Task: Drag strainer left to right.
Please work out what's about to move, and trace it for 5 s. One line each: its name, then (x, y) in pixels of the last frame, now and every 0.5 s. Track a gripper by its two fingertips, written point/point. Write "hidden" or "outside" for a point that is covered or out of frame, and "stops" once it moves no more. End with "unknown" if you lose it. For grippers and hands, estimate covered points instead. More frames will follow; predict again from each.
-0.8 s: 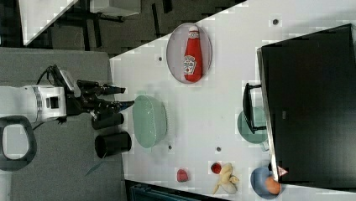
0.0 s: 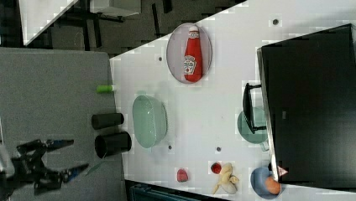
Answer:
green oval strainer: (149, 121) (149, 121) (149, 121) (149, 121) (151, 121) (156, 123) (160, 124) (172, 122) (187, 121) (200, 120) (211, 118)
black robot gripper: (74, 142)/(88, 165) (97, 133)/(107, 152) (118, 125)/(125, 143) (139, 117)/(143, 136) (155, 112)/(157, 132) (160, 112)/(163, 134) (165, 112)/(168, 135) (178, 108)/(180, 133) (195, 107)/(196, 133) (211, 106)/(212, 133) (226, 104)/(227, 131)

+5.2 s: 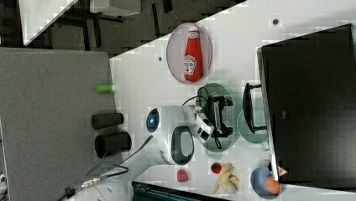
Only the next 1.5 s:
black robot gripper: (233, 103)/(233, 131) (202, 110)/(206, 137) (158, 119)/(166, 146) (113, 127)/(125, 156)

